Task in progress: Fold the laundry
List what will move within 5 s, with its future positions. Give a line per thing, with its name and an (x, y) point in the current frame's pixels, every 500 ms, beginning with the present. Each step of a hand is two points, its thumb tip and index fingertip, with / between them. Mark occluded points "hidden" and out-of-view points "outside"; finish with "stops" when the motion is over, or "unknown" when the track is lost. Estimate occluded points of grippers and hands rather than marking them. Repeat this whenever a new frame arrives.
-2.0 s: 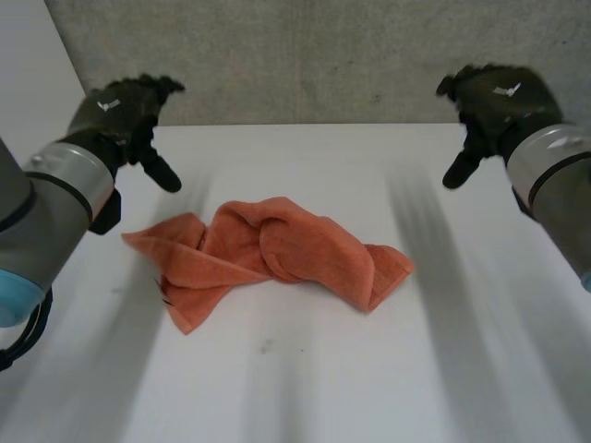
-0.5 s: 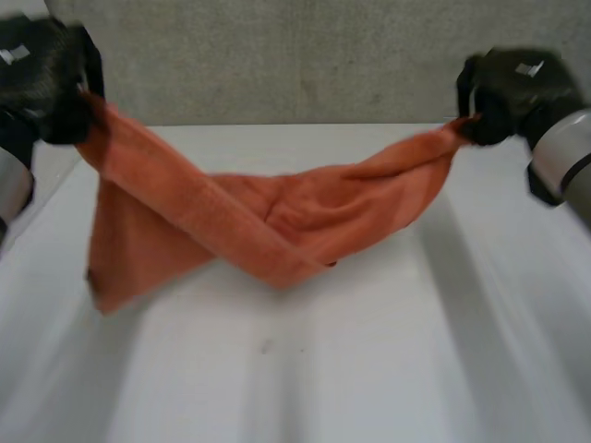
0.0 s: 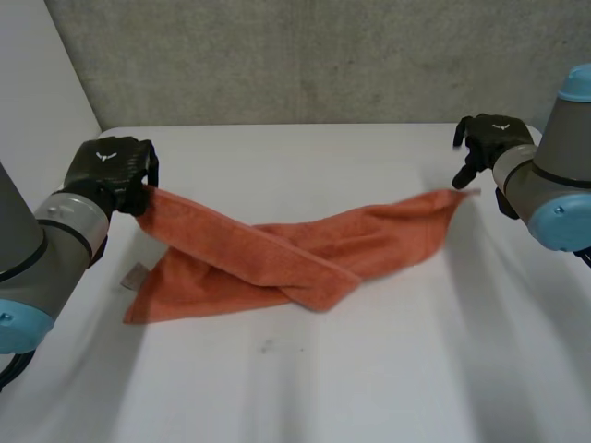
orange towel: (286, 256) (266, 256) (259, 249) (309, 266) (240, 9) (319, 236) (321, 234) (312, 233) (312, 231) (310, 229) (317, 197)
left robot hand: (142, 207)/(153, 186) (123, 177)/(138, 156) (116, 160)/(131, 143) (150, 225)/(161, 209) outside (187, 240)/(196, 221) (160, 219)/(168, 200) (129, 210)/(137, 192) (131, 211)/(139, 194) (130, 211)/(139, 194) (99, 181)/(110, 161)
right robot hand: (456, 185)/(456, 146) (368, 281)/(348, 203) (340, 247)/(337, 228) (434, 255)/(415, 231) outside (417, 251)/(402, 232) (434, 276)/(429, 229) (432, 315)/(425, 269) (408, 310)/(404, 269) (423, 279)/(418, 252) (538, 178)/(528, 152)

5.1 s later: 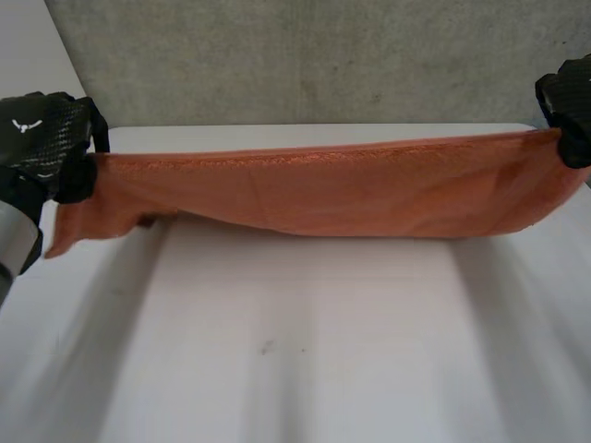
orange towel: (319, 189) (310, 160) (293, 88) (299, 217) (308, 226) (312, 229) stops
left robot hand: (91, 174)/(102, 153) (131, 246)/(144, 227) outside (149, 253)/(159, 228) (149, 281)/(164, 243) (158, 303)/(176, 257) (166, 290)/(179, 257) (164, 269)/(173, 251) (152, 269)/(163, 254) (152, 286)/(166, 257) (159, 280)/(167, 260)
right robot hand: (566, 154)/(555, 128) (521, 235)/(506, 215) outside (484, 239)/(476, 218) (512, 240)/(506, 218) (521, 243)/(516, 222) (518, 250)/(511, 228) (517, 251)/(511, 230) (518, 250)/(512, 229) (518, 255)/(512, 233) (516, 256)/(510, 234)

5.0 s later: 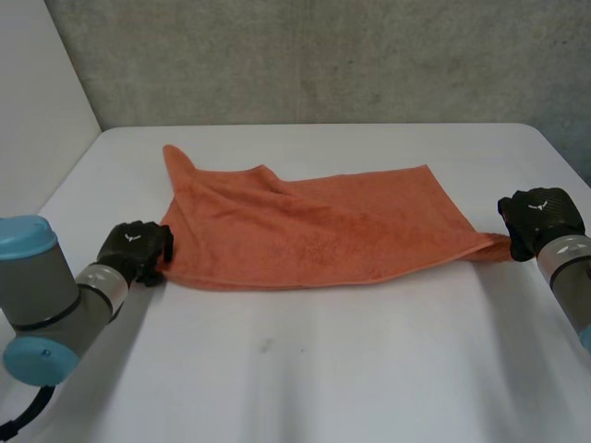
orange towel: (312, 230) (313, 246) (313, 271) (314, 250) (314, 246) (314, 246) (372, 254) (397, 252) (374, 253) (350, 260) (322, 255)
left robot hand: (159, 280)/(167, 260) (114, 283)/(126, 265) (108, 283)/(125, 258) (153, 223)/(172, 176) (161, 231)/(181, 157) (160, 263)/(175, 177) (163, 272)/(175, 185) (163, 272)/(175, 183) (221, 271)/(243, 182) (287, 270)/(319, 181) (224, 262)/(245, 169)
right robot hand: (516, 256)/(510, 234) (535, 294)/(524, 274) (531, 301)/(513, 279) (481, 219)/(465, 178) (484, 234)/(469, 172) (502, 275)/(489, 223) outside (358, 213)/(336, 181) (390, 250)/(371, 201) (414, 296)/(396, 232) (317, 288)/(290, 246)

